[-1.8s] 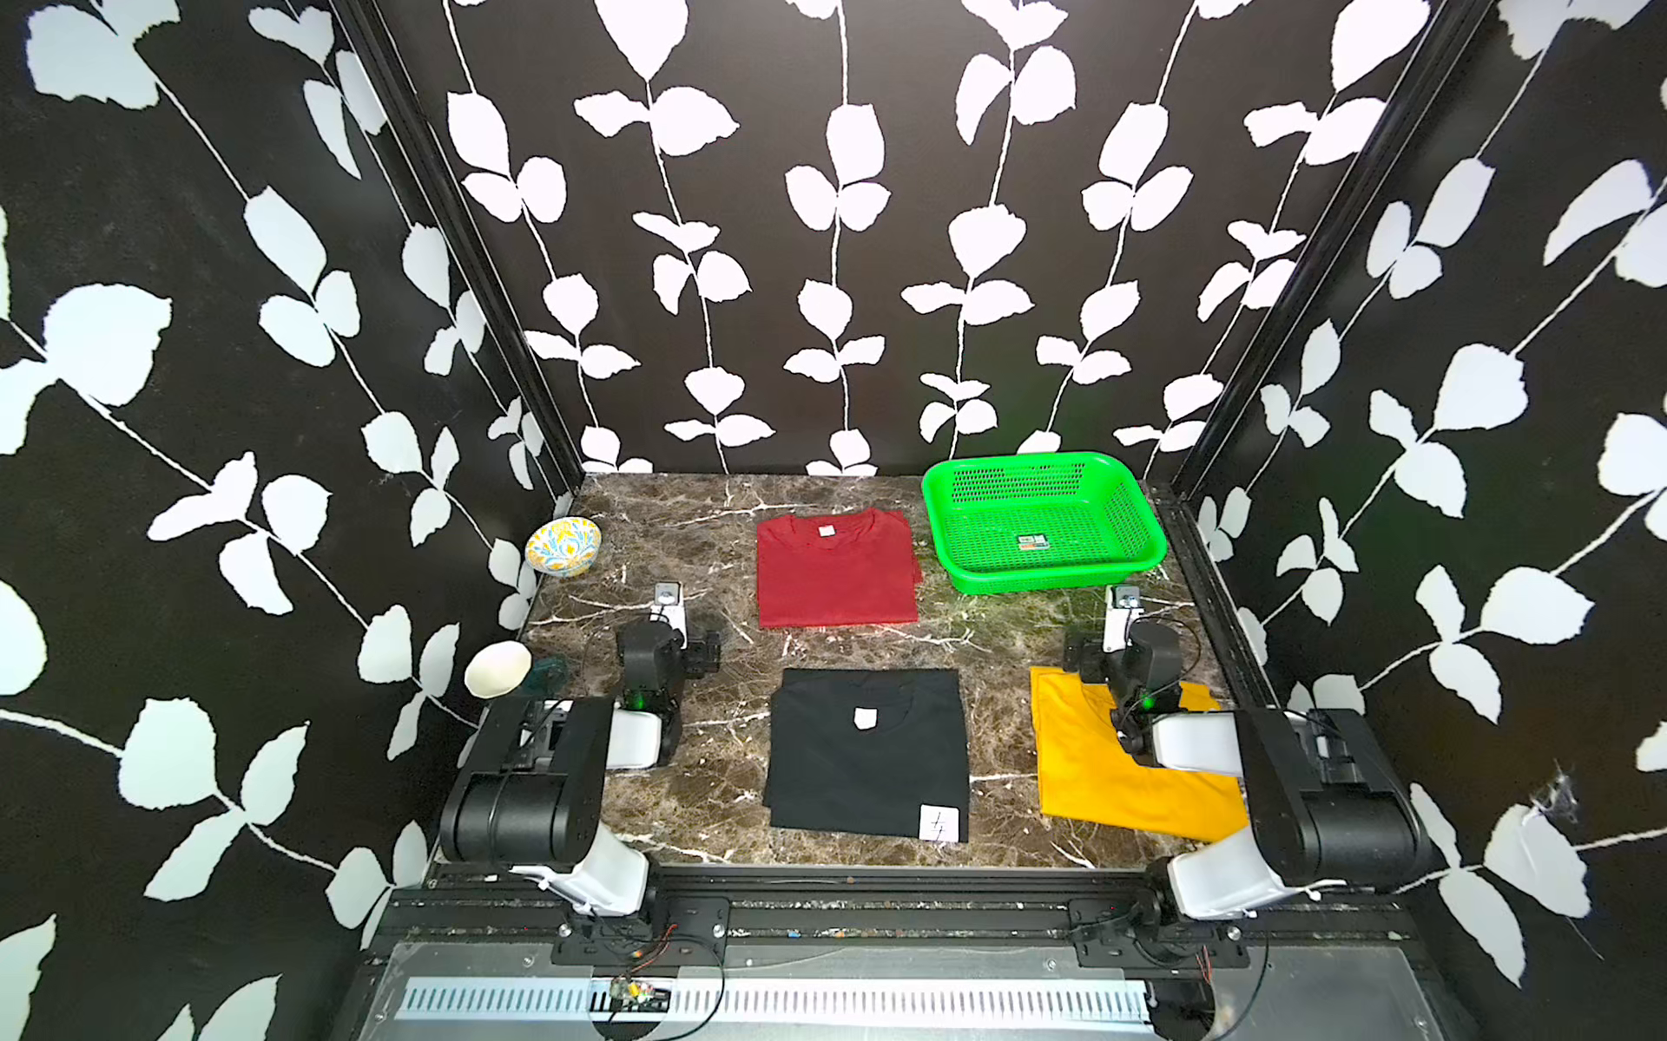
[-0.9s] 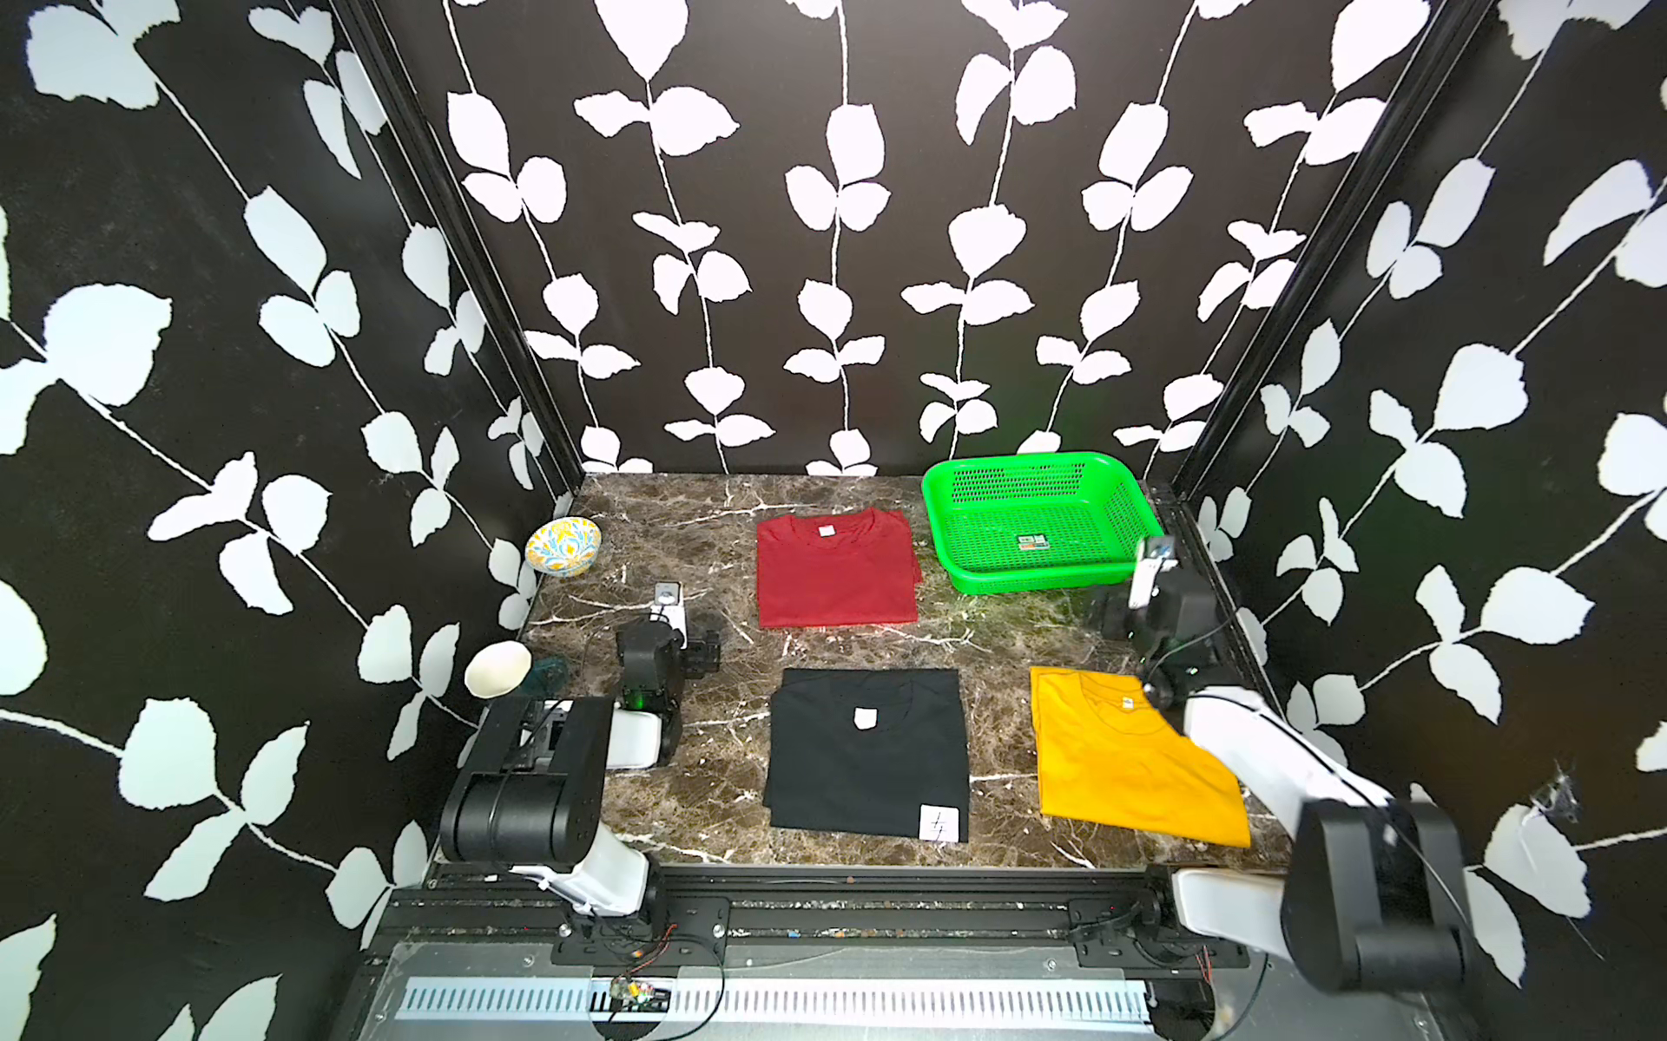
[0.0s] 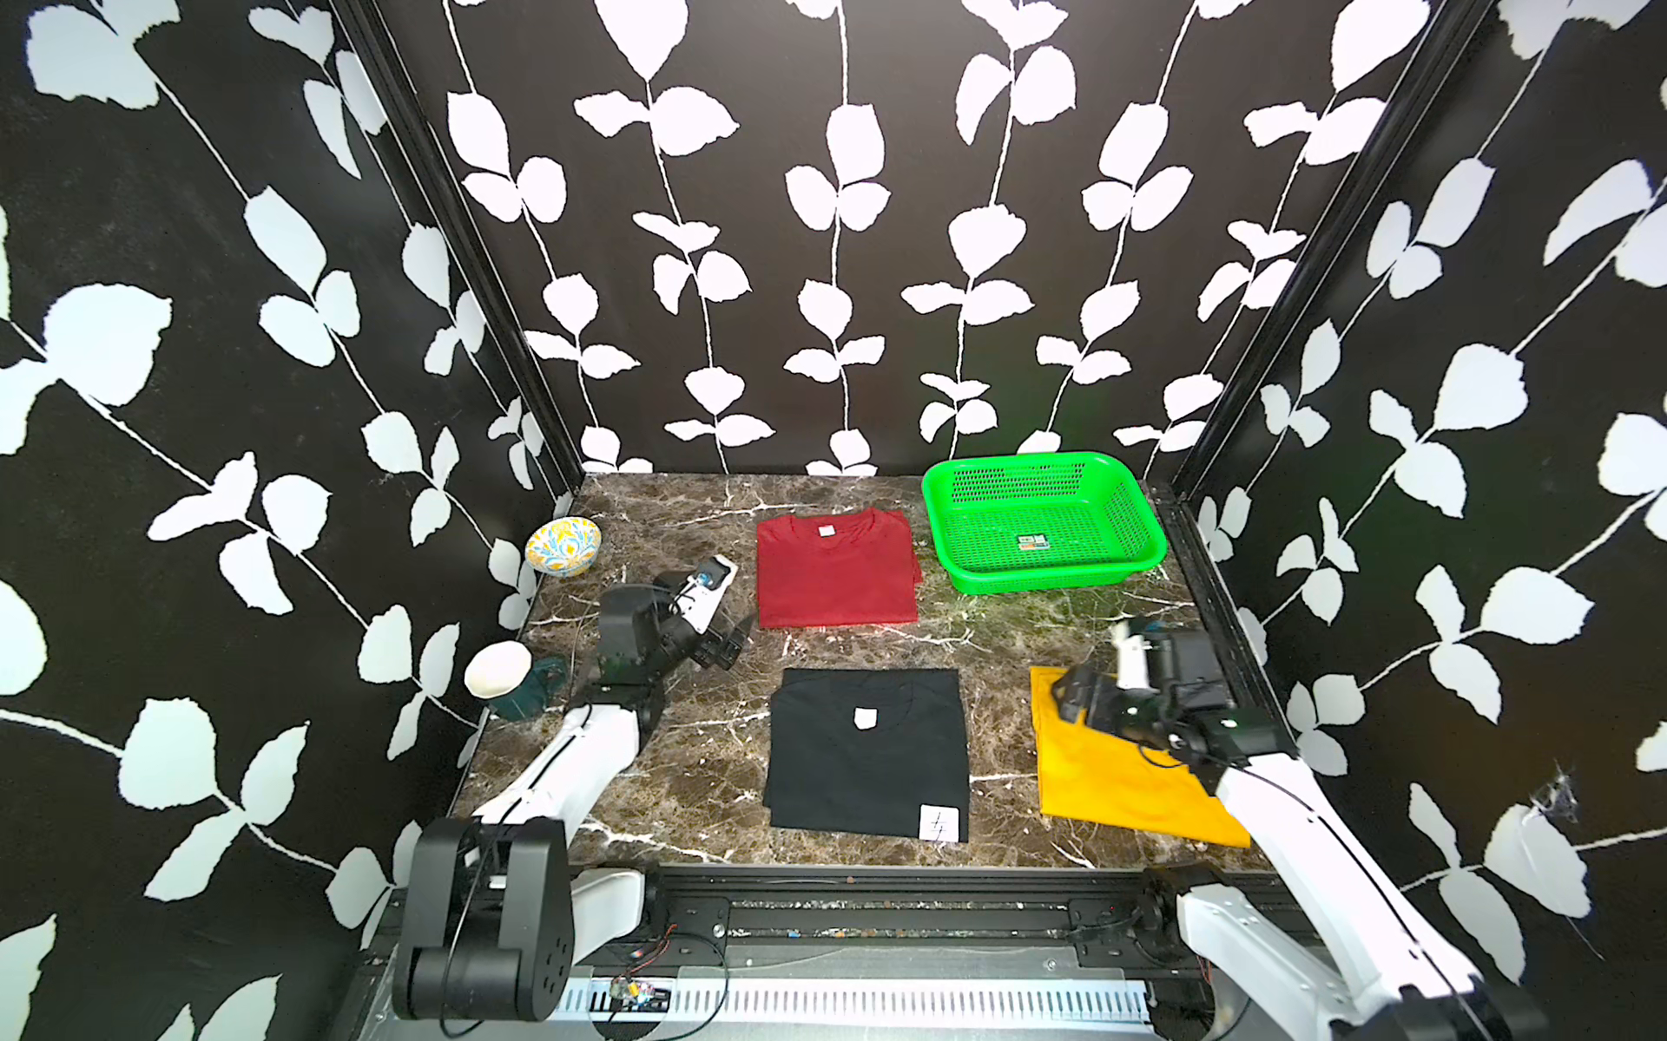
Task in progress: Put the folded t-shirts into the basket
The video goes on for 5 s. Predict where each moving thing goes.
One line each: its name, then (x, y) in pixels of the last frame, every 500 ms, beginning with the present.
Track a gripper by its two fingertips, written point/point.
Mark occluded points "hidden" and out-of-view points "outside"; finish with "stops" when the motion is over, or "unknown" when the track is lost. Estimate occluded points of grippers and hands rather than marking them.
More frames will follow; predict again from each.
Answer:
black folded t-shirt: (867, 752) (867, 752) (875, 755) (878, 765) (882, 775) (890, 783) stops
robot's left gripper: (702, 579)/(754, 615) (744, 650)/(777, 693) (749, 637)/(780, 676) (743, 626)/(776, 669) (768, 644)/(796, 692) (798, 689)/(817, 734) (804, 688)/(815, 716) (807, 697)/(819, 730) (801, 706)/(816, 744) (813, 735)/(813, 735) (791, 656)/(810, 698)
robot's right gripper: (1052, 688)/(1109, 708) (900, 772)/(951, 746) (905, 787)/(959, 758) (829, 741)/(890, 720) (858, 812)/(915, 781) (911, 729)/(976, 721) (940, 732)/(1007, 730) (971, 684)/(1037, 696) (962, 659)/(1029, 665) (950, 609)/(1011, 618) (902, 595)/(958, 598)

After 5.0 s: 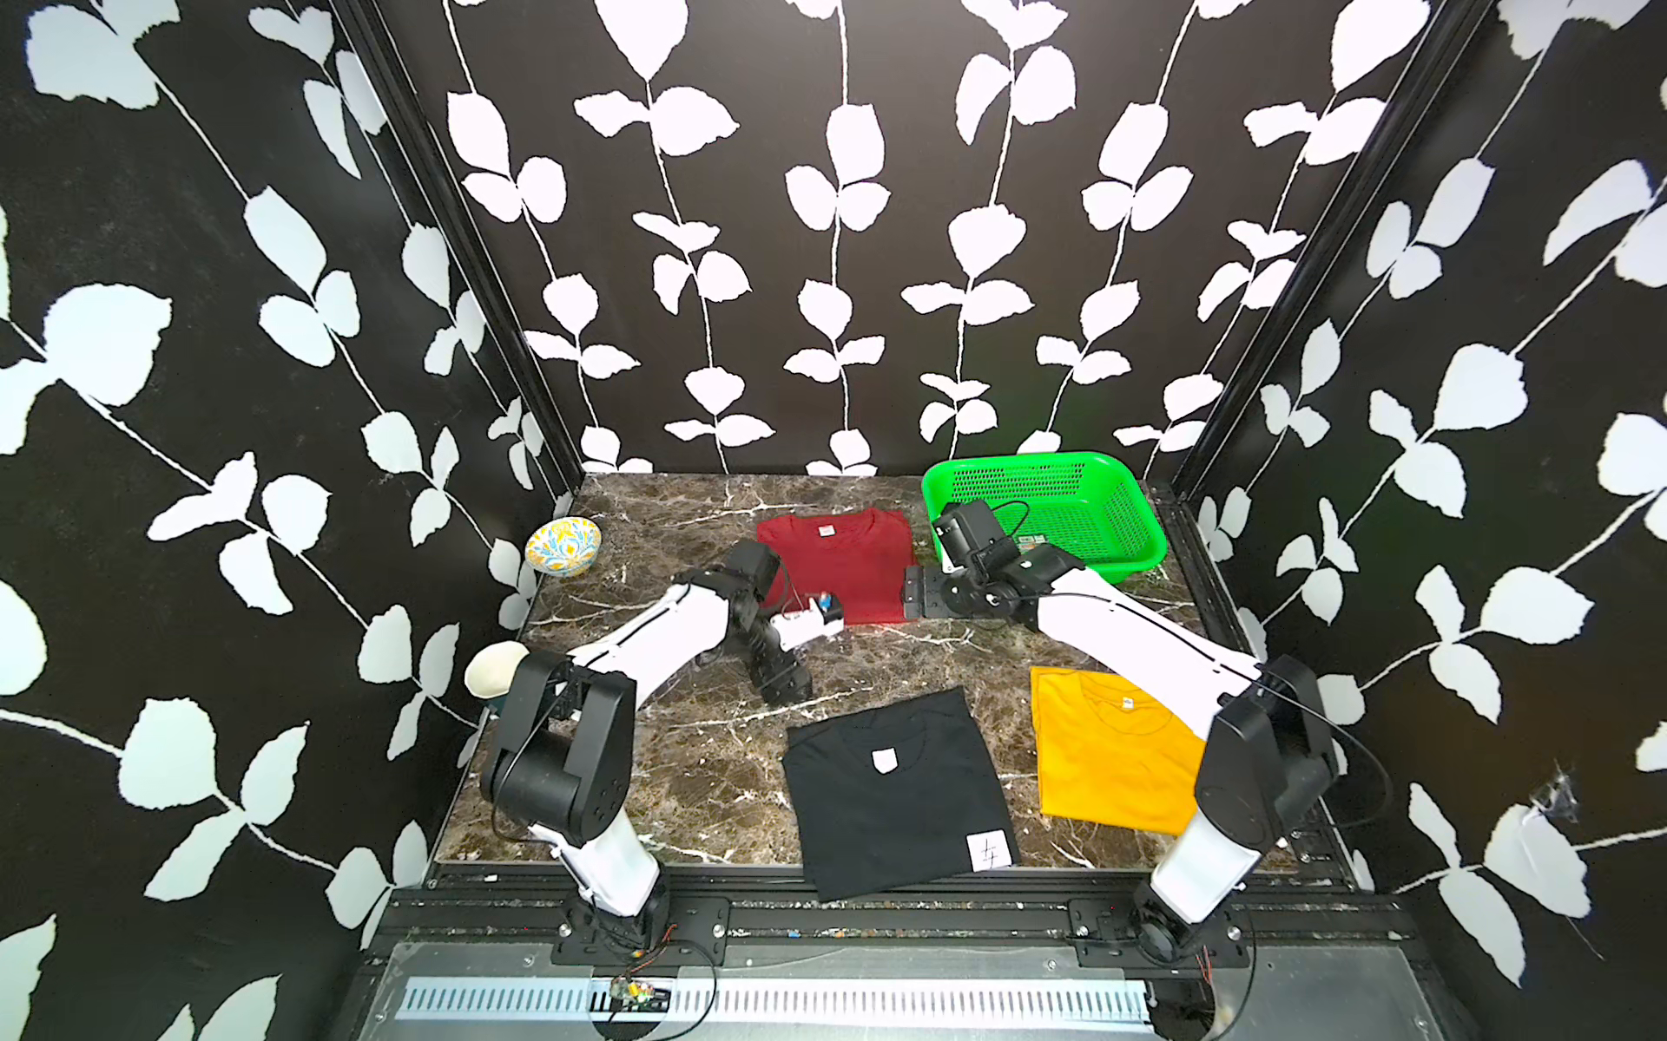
red folded t-shirt: (833, 567) (833, 567) (822, 574) (781, 598) (736, 625) stops
green plastic basket: (1042, 520) (1042, 520) (1042, 520) (1042, 520) (1042, 520) (1042, 520) (1042, 520) (1017, 538) (998, 552) stops
robot's left gripper: (791, 656)/(810, 698) (795, 601)/(819, 635) (747, 610)/(773, 635) (704, 647)/(730, 667) (655, 683)/(688, 699) (688, 656)/(720, 676) (786, 650)/(812, 699) (735, 583)/(780, 617) (820, 673)/(843, 720) (808, 714)/(824, 753) (815, 746)/(817, 751)
robot's right gripper: (902, 595)/(958, 598) (955, 613)/(1015, 622) (954, 596)/(1017, 603) (905, 570)/(964, 572) (905, 552)/(959, 551) (877, 581)/(926, 573) (912, 541)/(966, 542) (874, 590)/(919, 587) (899, 591)/(950, 586) (960, 659)/(1022, 663) (951, 672)/(1012, 697)

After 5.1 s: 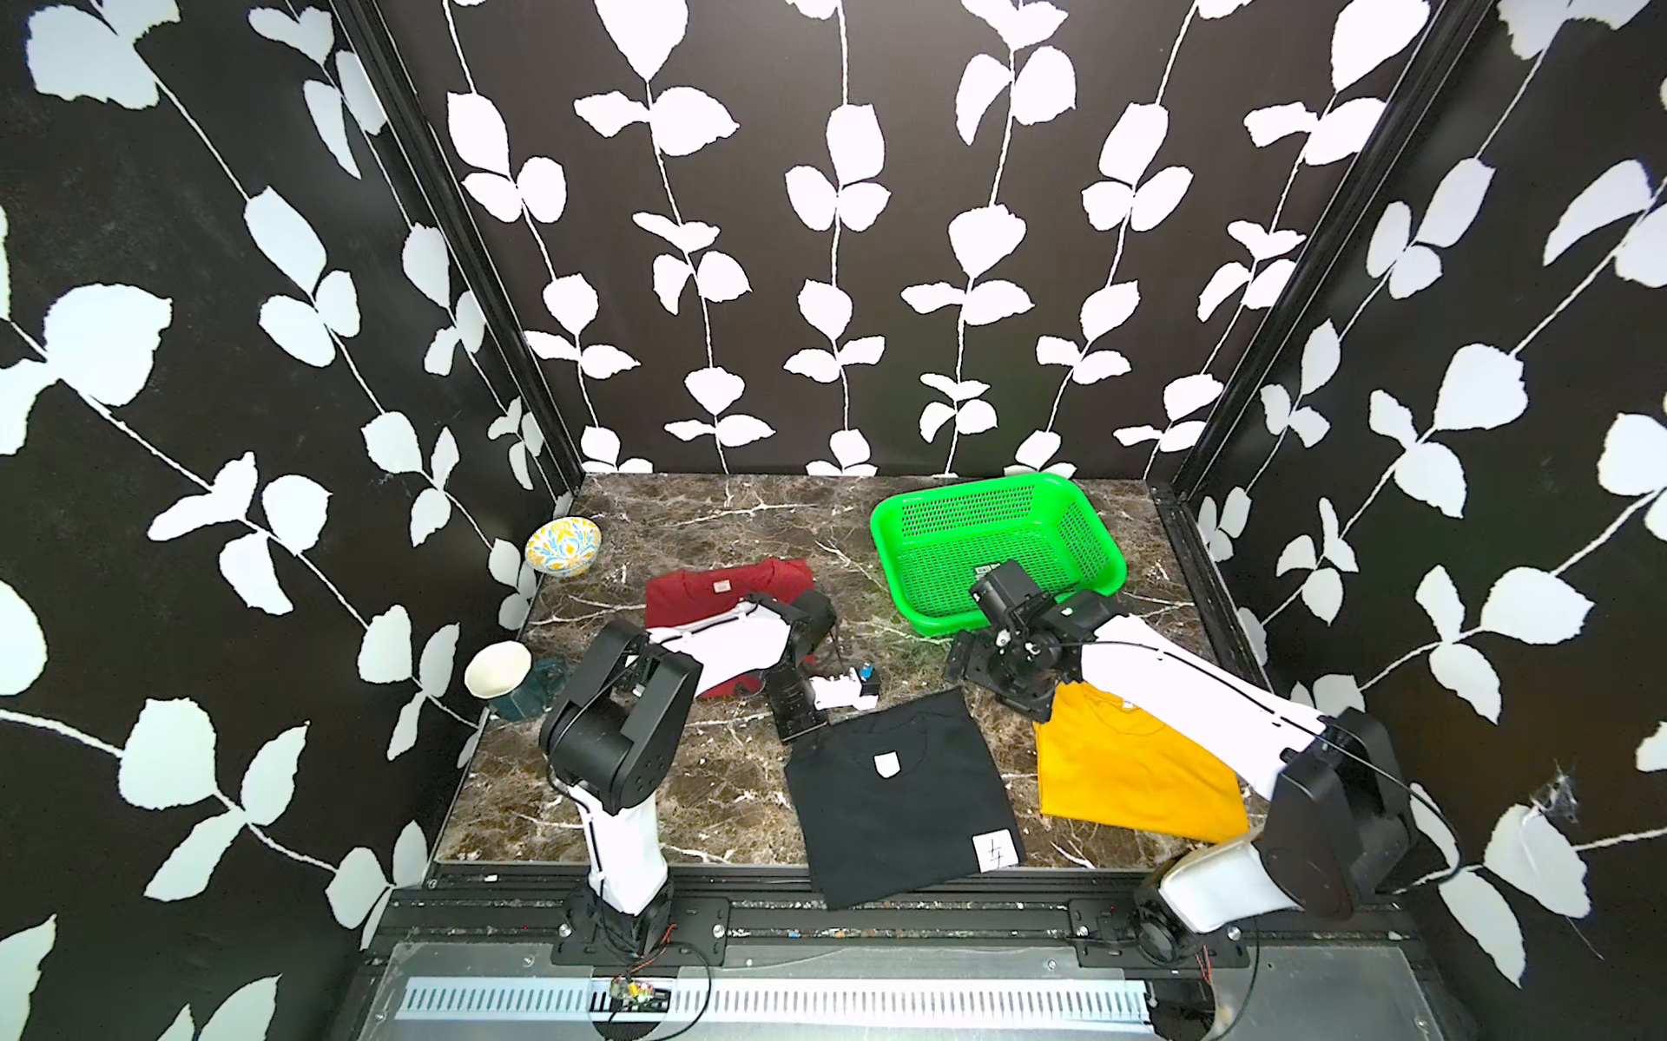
black folded t-shirt: (901, 794) (914, 800) (915, 800) (919, 780) (970, 711) (1021, 642) (1026, 591) (1003, 617) (964, 643) (965, 625) (964, 608)
green plastic basket: (998, 552) (998, 552) (998, 552) (998, 552) (998, 552) (998, 552) (998, 552) (998, 552) (954, 574) (939, 576) (935, 572)
robot's left gripper: (818, 751)/(818, 751) (842, 740)/(842, 742) (840, 736)/(840, 738) (842, 725)/(842, 726) (886, 675)/(887, 676) (957, 592)/(957, 593) (955, 538)/(956, 540) (916, 578)/(917, 579) (869, 621)/(869, 623) (899, 582)/(900, 583) (886, 554)/(887, 555)
robot's right gripper: (946, 678)/(1005, 708) (909, 695)/(956, 741) (919, 708)/(959, 745) (950, 722)/(952, 724) (1002, 664)/(1004, 666) (1086, 567)/(1088, 569) (1080, 530)/(1081, 532) (1025, 560)/(1026, 562) (975, 598)/(976, 600) (1010, 558)/(1011, 560) (999, 526)/(1000, 528)

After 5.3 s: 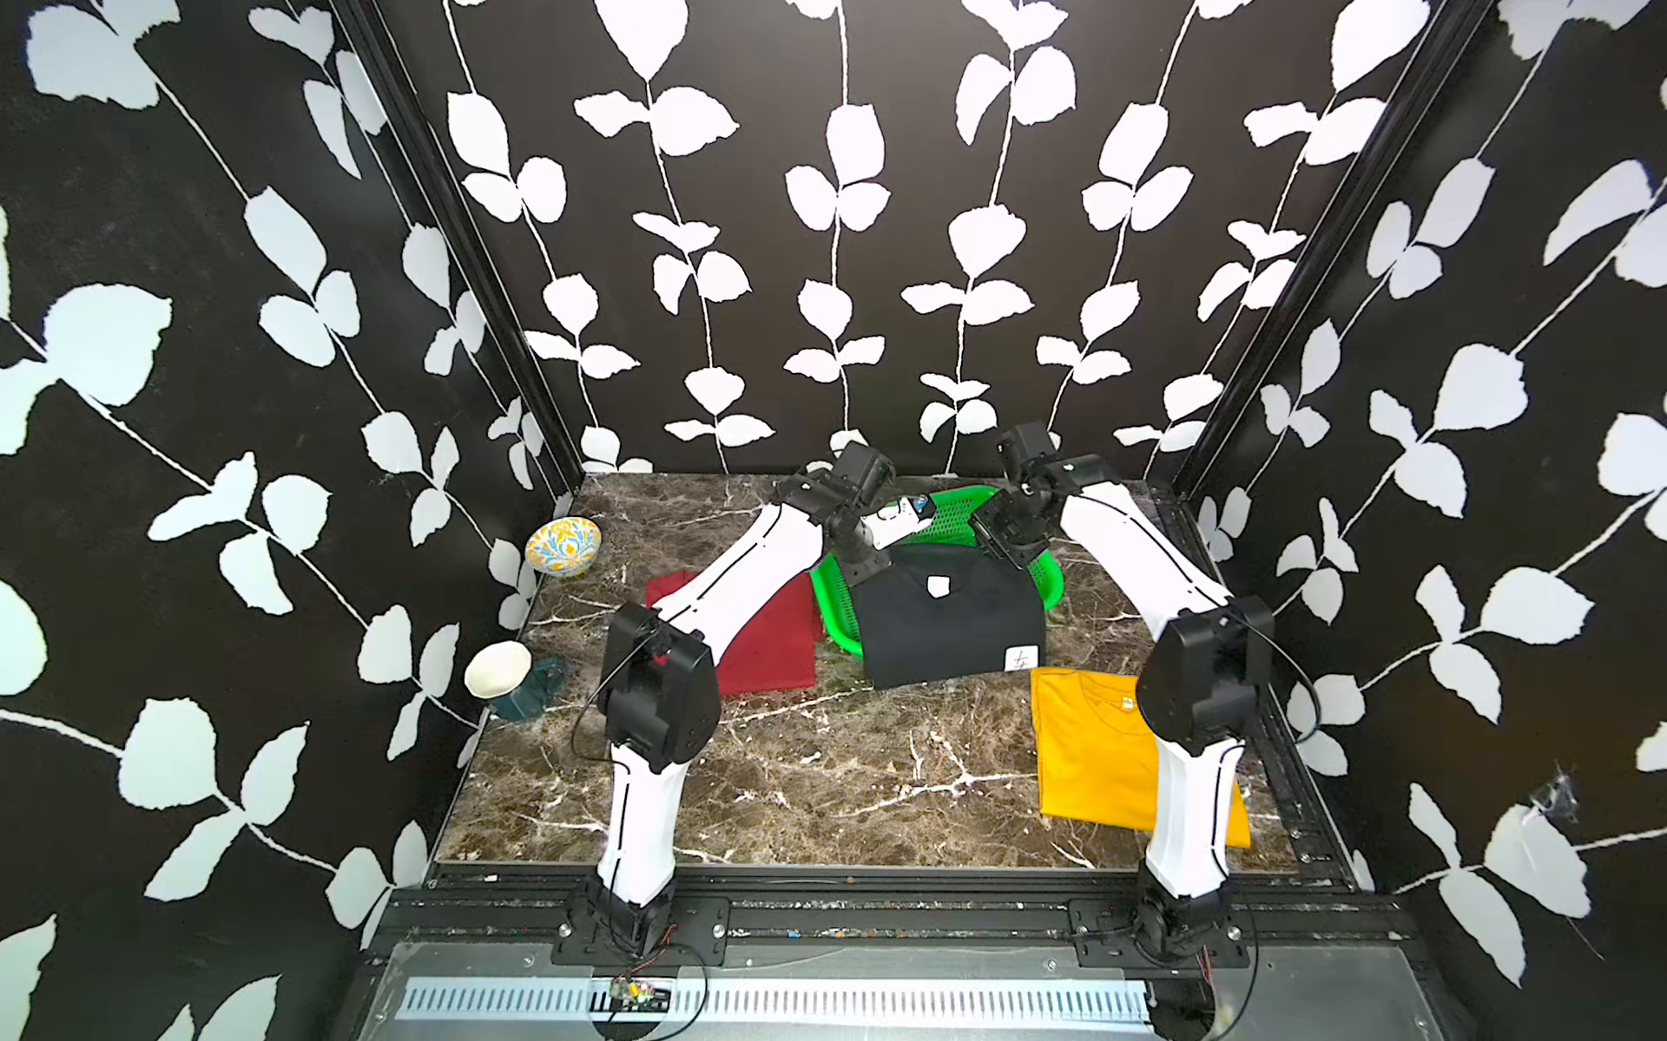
black folded t-shirt: (948, 614) (948, 612) (948, 601) (940, 588) (928, 578) (920, 569) stops
robot's left gripper: (870, 556)/(871, 557) (867, 570)/(867, 571) (865, 597)/(866, 598) (860, 560)/(860, 561) (859, 556)/(859, 557) (845, 545)/(849, 551) (856, 552)/(859, 557) (853, 543)/(870, 567) (836, 504)/(861, 536) (798, 567)/(834, 623) (801, 638)/(828, 700)
robot's right gripper: (980, 547)/(982, 549) (969, 552)/(971, 554) (963, 565)/(964, 567) (963, 547)/(965, 549) (962, 537)/(966, 543) (973, 511)/(980, 523) (991, 496)/(999, 509) (999, 553)/(1011, 566) (1002, 563)/(1026, 576) (1022, 628)/(1067, 652) (1046, 724)/(1056, 728)

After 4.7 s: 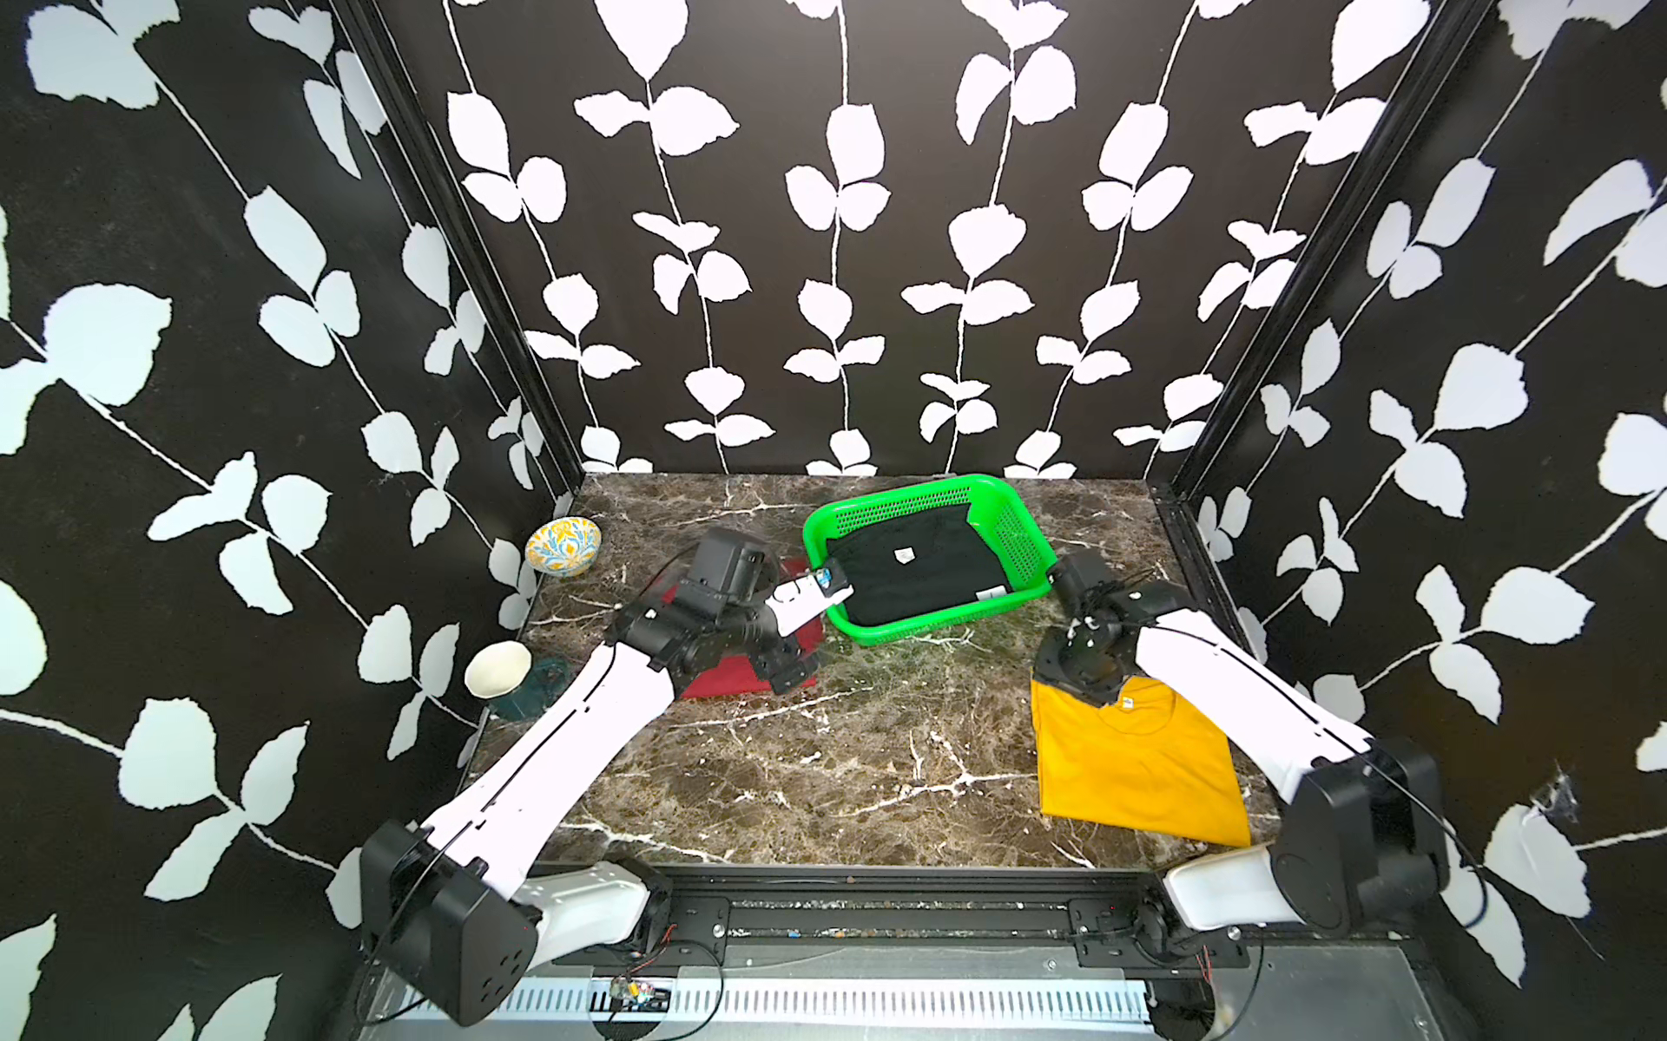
yellow folded t-shirt: (1136, 755) (1107, 757) (1000, 768) (987, 771) (974, 774) (968, 777) (971, 780) (972, 781) (976, 781) (983, 782) (990, 783)
robot's left gripper: (796, 596)/(828, 657) (804, 642)/(831, 702) (814, 652)/(840, 709) (849, 693)/(872, 743) (854, 703)/(879, 742) (880, 731)/(891, 748) (860, 737)/(881, 770) (869, 752)/(873, 757) (883, 752)/(883, 753) (904, 739)/(904, 740) (907, 740)/(907, 741)
robot's right gripper: (1040, 676)/(1069, 691) (1031, 742)/(1040, 746) (885, 793)/(895, 796) (921, 748)/(950, 762) (990, 720)/(1022, 740) (993, 722)/(1027, 742) (991, 722)/(1025, 743) (990, 724)/(1024, 745) (979, 696)/(1017, 724) (968, 687)/(1007, 712) (965, 686)/(1006, 711)

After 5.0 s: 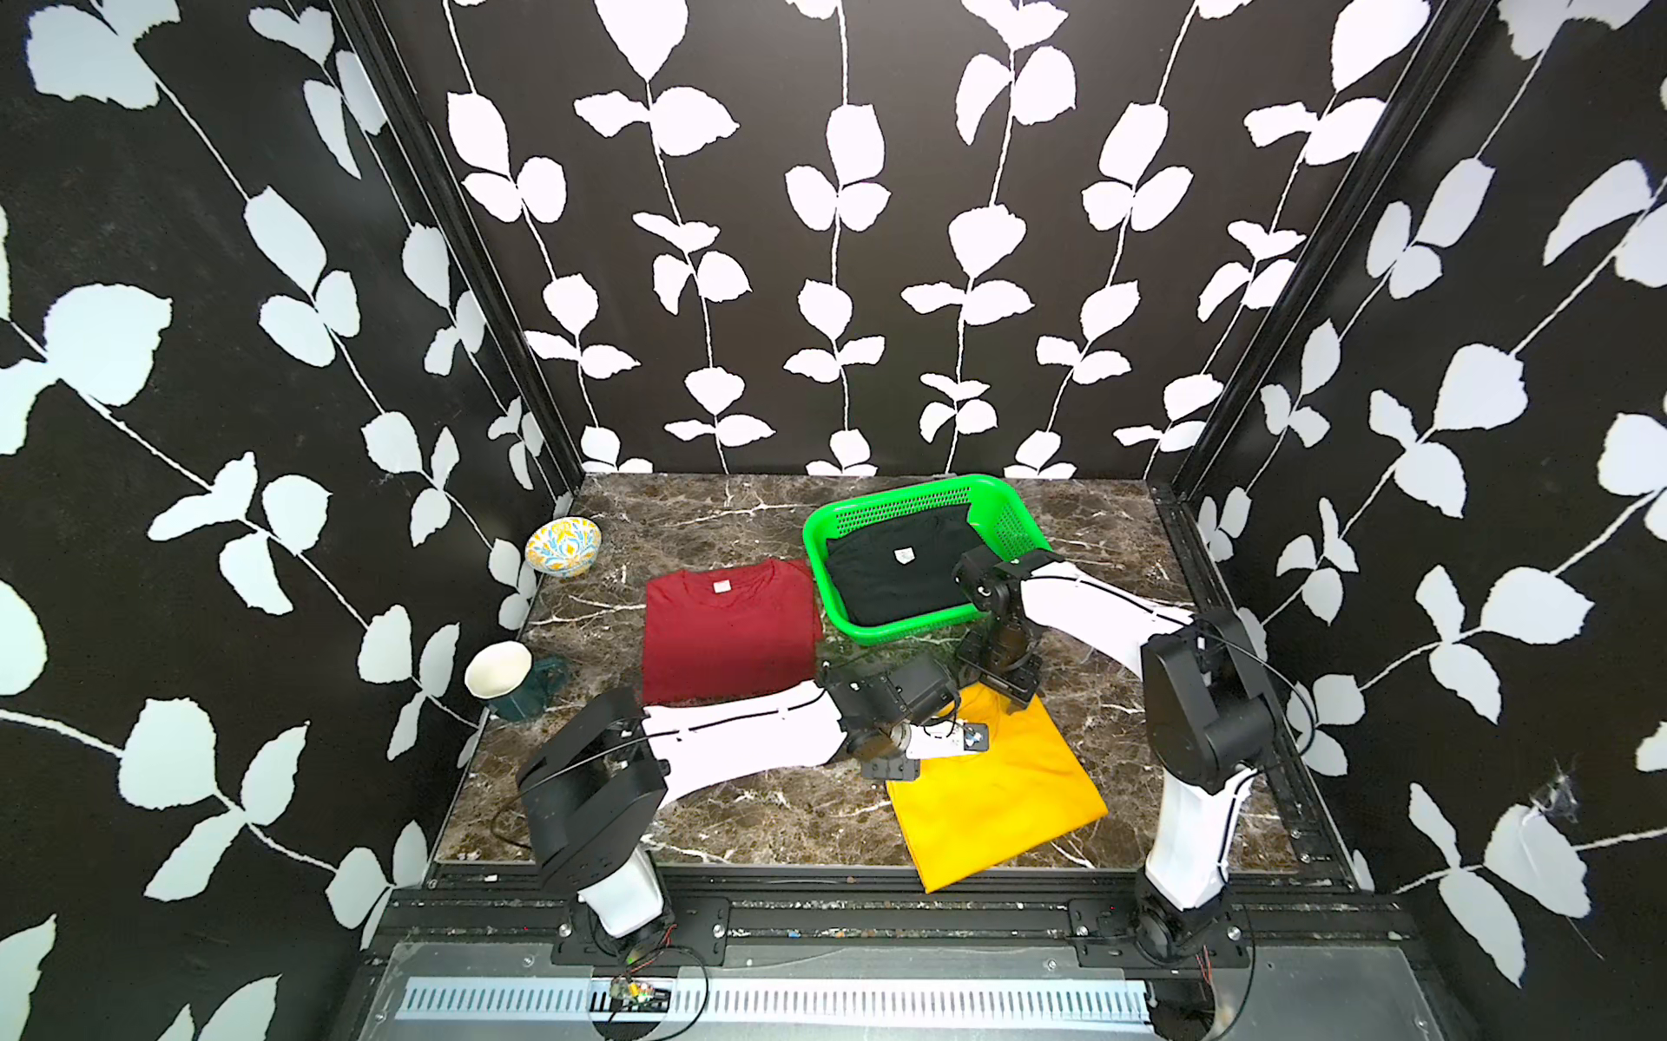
yellow folded t-shirt: (990, 783) (985, 783) (983, 740) (976, 639) (959, 599) (945, 583) (934, 578) stops
robot's left gripper: (907, 740)/(907, 741) (909, 729)/(908, 730) (904, 705)/(904, 706) (902, 595)/(902, 596) (861, 552)/(861, 553) (859, 555)/(860, 556) (854, 546)/(855, 547) (840, 534)/(846, 548) (830, 505)/(846, 532) (884, 577)/(891, 596) (887, 616)/(891, 632)
robot's right gripper: (965, 686)/(1006, 711) (982, 693)/(1001, 704) (1013, 669)/(1015, 670) (1031, 555)/(1033, 556) (980, 517)/(981, 519) (968, 525)/(969, 527) (961, 529)/(962, 530) (958, 509)/(967, 528) (979, 487)/(998, 510) (984, 580)/(993, 583) (991, 606)/(993, 607)

